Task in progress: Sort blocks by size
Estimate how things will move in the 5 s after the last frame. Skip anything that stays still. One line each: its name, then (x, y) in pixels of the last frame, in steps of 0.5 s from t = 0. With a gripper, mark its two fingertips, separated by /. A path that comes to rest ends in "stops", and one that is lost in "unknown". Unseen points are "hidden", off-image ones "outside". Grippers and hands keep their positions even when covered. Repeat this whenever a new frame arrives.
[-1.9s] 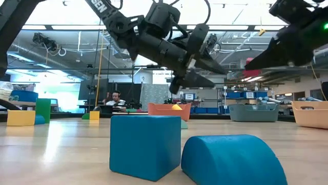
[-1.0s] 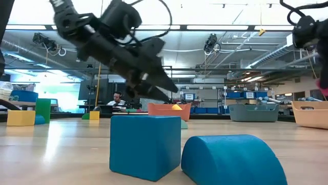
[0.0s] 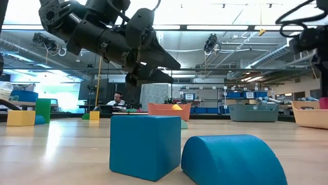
robot's left gripper: (174, 80)/(180, 68) (173, 80)/(179, 67) (158, 79)/(163, 68) (137, 69)/(140, 60) (134, 68)/(135, 58) (135, 66)/(136, 57) stops
robot's right gripper: outside (319, 72)/(317, 75) (301, 64)/(300, 69) (286, 49)/(285, 51) outside outside outside outside outside outside outside

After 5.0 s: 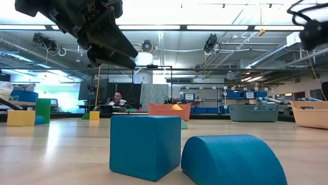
robot's left gripper: (135, 66)/(137, 56) (135, 67)/(136, 56) (135, 67)/(136, 56) (135, 38)/(132, 27) (134, 34)/(132, 23) (99, 64)/(103, 67) (91, 82)/(99, 83) (84, 95)/(89, 96) (85, 110)/(87, 113) (84, 118)/(86, 121) (85, 117)/(87, 118)
robot's right gripper: outside outside (301, 57)/(307, 61) (248, 32)/(252, 41) (249, 62)/(253, 67) (248, 66)/(253, 70) (247, 66)/(251, 69) (247, 66)/(251, 70) (243, 66)/(248, 70) (239, 69)/(244, 71) (236, 70)/(242, 72)

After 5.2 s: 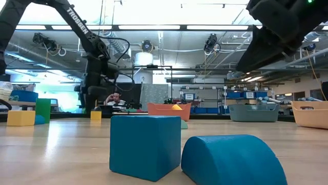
green half-round block: (87, 110) (103, 90) (143, 66) (174, 61) (192, 70) (191, 67) (189, 63) (185, 55) (186, 55) (186, 57) (188, 62)
robot's left gripper: (85, 112)/(87, 113) (97, 94)/(101, 93) (143, 72)/(146, 69) (175, 68)/(179, 63) (195, 71)/(199, 65) (194, 69)/(196, 62) (190, 71)/(191, 61) (188, 64)/(186, 52) (188, 63)/(187, 51) (189, 65)/(187, 53) (191, 69)/(190, 55)
robot's right gripper: (237, 70)/(243, 72) (248, 77)/(252, 77) (269, 91)/(274, 93) (261, 69)/(264, 73) (237, 39)/(237, 43) (229, 42)/(229, 44) (211, 54)/(208, 52) (187, 58)/(183, 50) (184, 62)/(180, 55) (184, 63)/(181, 58) (186, 67)/(184, 62)

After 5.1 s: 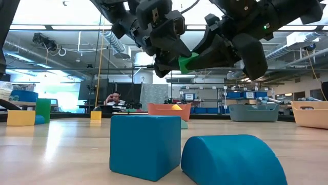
green half-round block: (188, 63) (219, 82) (229, 90) (240, 97) (249, 103) hidden hidden hidden hidden hidden hidden
robot's left gripper: (190, 70)/(189, 56) (180, 83)/(180, 74) (153, 79)/(153, 71) (136, 75)/(134, 67) (133, 72)/(131, 66) (126, 68)/(125, 63) (123, 66)/(123, 65) (120, 65)/(119, 63) (106, 70)/(98, 62) (105, 76)/(95, 62) (52, 83)/(21, 74)
robot's right gripper: (187, 67)/(186, 63) (218, 86)/(219, 84) (229, 73)/(232, 73) (242, 91)/(247, 91) (244, 98)/(251, 98) (241, 97)/(248, 97) (237, 94)/(242, 96) (227, 77)/(231, 82) (228, 71)/(231, 75) (231, 95)/(234, 98) (230, 98)/(233, 101)

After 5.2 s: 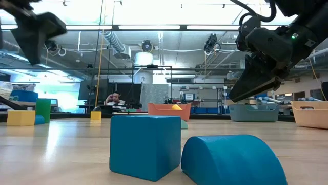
red half-round block: hidden hidden hidden hidden hidden hidden hidden (38, 75) (157, 32) (192, 33) (183, 46)
robot's left gripper: (37, 65)/(0, 52) outside outside outside outside outside outside (59, 86)/(42, 87) (198, 32)/(200, 25) (188, 52)/(185, 46) (188, 53)/(184, 46)
robot's right gripper: (230, 98)/(232, 101) (228, 98)/(230, 101) (226, 98)/(229, 100) (225, 97)/(228, 100) (225, 97)/(228, 99) (225, 97)/(228, 99) (225, 97)/(228, 99) (224, 94)/(226, 97) (239, 67)/(243, 70) (242, 26)/(242, 30) (222, 35)/(220, 34)

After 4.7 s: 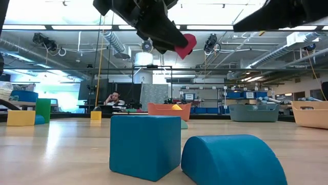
red half-round block: (184, 45) (182, 46) (180, 45) (178, 44) (181, 48) (186, 53) (199, 58) (227, 66) (248, 74) (247, 90) (248, 103)
robot's left gripper: (190, 52)/(186, 46) (187, 53)/(183, 46) (180, 60)/(176, 53) (183, 53)/(178, 45) (185, 48)/(179, 39) (187, 51)/(183, 42) (191, 53)/(188, 43) (193, 59)/(193, 51) (163, 69)/(162, 59) (158, 71)/(158, 62) (158, 73)/(158, 65)
robot's right gripper: (233, 30)/(233, 31) (206, 23)/(205, 19) (190, 37)/(182, 29) (182, 53)/(174, 42) (179, 50)/(174, 44) (180, 51)/(175, 45) (203, 71)/(198, 65) (235, 67)/(235, 64) (249, 73)/(253, 73) (245, 93)/(250, 94) (239, 106)/(247, 106)

